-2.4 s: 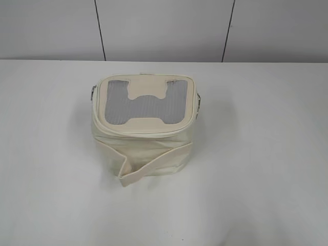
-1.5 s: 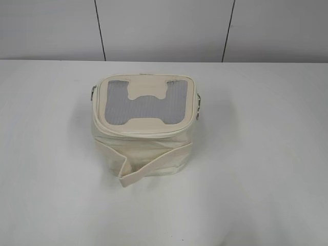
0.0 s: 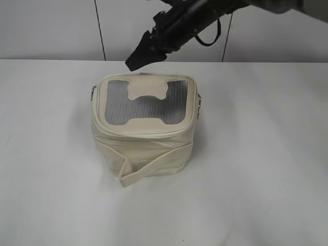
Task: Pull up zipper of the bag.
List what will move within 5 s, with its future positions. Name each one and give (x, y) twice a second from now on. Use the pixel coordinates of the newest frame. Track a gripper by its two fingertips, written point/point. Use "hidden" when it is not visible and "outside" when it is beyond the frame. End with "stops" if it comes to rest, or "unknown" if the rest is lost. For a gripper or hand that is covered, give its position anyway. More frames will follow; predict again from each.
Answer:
robot's left gripper: outside outside (26, 54)/(32, 49) (62, 101)/(70, 106) (80, 88)/(89, 99) (89, 92)/(95, 104) (86, 108)/(92, 119) (91, 97)/(98, 107) (93, 91)/(100, 100) (93, 98)/(93, 98) (93, 99)/(93, 99)
robot's right gripper: (124, 64)/(131, 58) (118, 75)/(124, 70) (122, 76)/(122, 75) stops

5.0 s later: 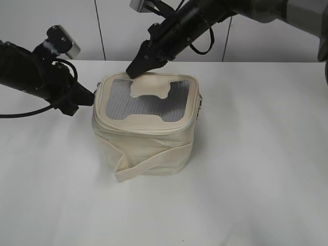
cream zippered bag with mesh lid: (146, 124) (146, 124) (146, 124) (143, 126) (143, 127) (144, 127) (144, 127) (143, 127) (143, 127) (142, 127) (139, 128)
metal ring zipper pull: (96, 91) (98, 89) (92, 95) (77, 106) (82, 100) (91, 90) (89, 94) (90, 96) (85, 98) (79, 100) (88, 90)
metal ring zipper pull: (200, 108) (200, 108) (200, 108) (197, 103) (198, 103) (198, 104) (198, 104) (197, 103) (199, 108) (199, 112) (195, 114)
robot's left gripper: (93, 99)/(93, 99) (98, 91)/(103, 96) (89, 103)/(89, 103) (71, 115)/(71, 115) (63, 121)/(63, 121) (88, 93)/(88, 93) (89, 98)/(89, 98) (87, 101)/(87, 101) (79, 88)/(79, 88) (69, 115)/(69, 115) (55, 79)/(55, 79)
robot's right gripper: (123, 75)/(124, 75) (124, 75)/(125, 75) (124, 75)/(125, 75) (120, 77)/(121, 76) (115, 80)/(116, 79) (123, 79)/(124, 79) (109, 69)/(117, 64) (104, 91)/(106, 89) (118, 80)/(121, 80) (114, 82)/(117, 82) (118, 77)/(121, 77)

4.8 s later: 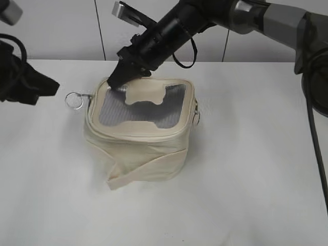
metal ring zipper pull: (77, 100) (90, 88) (91, 88) (96, 86) (91, 83) (84, 93) (83, 110) (80, 119) (78, 116) (80, 104) (82, 99)
robot's left gripper: (56, 91)/(56, 91) (57, 82)/(57, 83) (70, 83)/(80, 95) (92, 84)/(98, 96) (85, 83)/(85, 83) (76, 102)/(76, 102) (69, 119)/(69, 119) (82, 140)/(82, 140) (73, 134)/(73, 134) (46, 104)/(46, 104) (52, 125)/(54, 126)
robot's right gripper: (114, 81)/(117, 81) (119, 76)/(122, 76) (119, 77)/(121, 76) (120, 77)/(122, 77) (121, 76)/(123, 76) (120, 76)/(123, 76) (118, 78)/(121, 78) (116, 83)/(119, 83) (123, 78)/(125, 78) (127, 74)/(130, 75) (128, 73)/(131, 73)

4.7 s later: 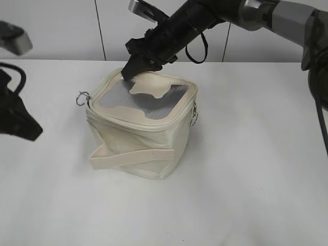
metal ring zipper pull: (83, 98) (81, 100) (81, 99) (82, 99) (82, 100) (78, 106) (107, 127) (123, 141) (121, 143) stops
metal ring zipper pull: (194, 114) (194, 114) (194, 115) (193, 115) (194, 115) (195, 115) (196, 114) (196, 117) (194, 119) (192, 122) (189, 120)
robot's left gripper: (38, 127)/(38, 127) (48, 94)/(65, 107) (68, 90)/(79, 107) (78, 86)/(88, 102) (80, 102)/(80, 102) (69, 103)/(69, 103) (93, 148)/(93, 148) (116, 148)/(117, 150) (88, 61)/(96, 69) (142, 32)/(147, 38) (148, 37)/(153, 43)
robot's right gripper: (128, 73)/(131, 73) (128, 73)/(131, 73) (128, 73)/(131, 73) (128, 73)/(131, 74) (128, 73)/(131, 74) (128, 74)/(131, 74) (126, 75)/(129, 75) (128, 74)/(132, 75) (180, 58)/(189, 60) (193, 109)/(203, 110) (204, 137)/(214, 137)

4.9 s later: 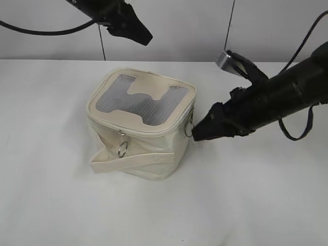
cream zippered bag with mesh lid: (140, 124) (133, 118) (125, 112) (123, 109) stops
metal ring zipper pull: (122, 146) (122, 139) (122, 132) (121, 129) stops
metal ring zipper pull: (190, 124) (184, 110) (177, 97) (174, 92) (174, 92) (173, 94) (173, 95) stops
robot's left gripper: (145, 34)/(150, 39) (158, 48)/(164, 54) (153, 56)/(158, 63) (151, 63)/(156, 70) (150, 53)/(156, 60) (151, 70)/(152, 71) (151, 68)/(151, 69) (150, 67)/(151, 68) stops
robot's right gripper: (194, 128)/(204, 128) (186, 127)/(197, 126) (167, 92)/(178, 92) (177, 98)/(187, 98) (177, 100)/(188, 99) (185, 99)/(195, 99) (187, 95)/(198, 94) (172, 100)/(184, 98) (167, 104)/(179, 101) (172, 99)/(173, 98) (188, 112)/(189, 112)

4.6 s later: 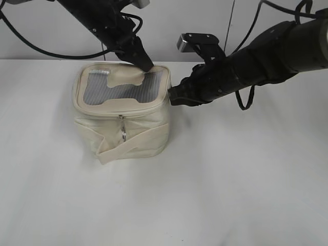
metal ring zipper pull: (124, 130) (124, 129) (124, 128) (125, 128) (126, 127) (128, 127) (127, 127) (124, 127) (121, 127) (118, 127) (116, 127)
metal ring zipper pull: (171, 95) (171, 95) (171, 95) (173, 98) (176, 102) (179, 106) (171, 112) (153, 119) (135, 127) (126, 130) (127, 131)
robot's left gripper: (149, 66)/(150, 67) (149, 66)/(150, 66) (149, 66)/(150, 66) (148, 64)/(148, 65) (148, 64)/(149, 64) (148, 64)/(149, 64) (150, 64)/(151, 64) (152, 64)/(153, 64) (152, 51)/(161, 51) (112, 29)/(122, 30) outside
robot's right gripper: (173, 98)/(173, 98) (188, 111)/(189, 110) (171, 101)/(186, 100) (167, 90)/(171, 90) (178, 100)/(178, 100) (185, 105)/(186, 105) (170, 125)/(170, 125) (105, 133)/(106, 133) (144, 152)/(161, 149) (263, 178)/(283, 170) outside

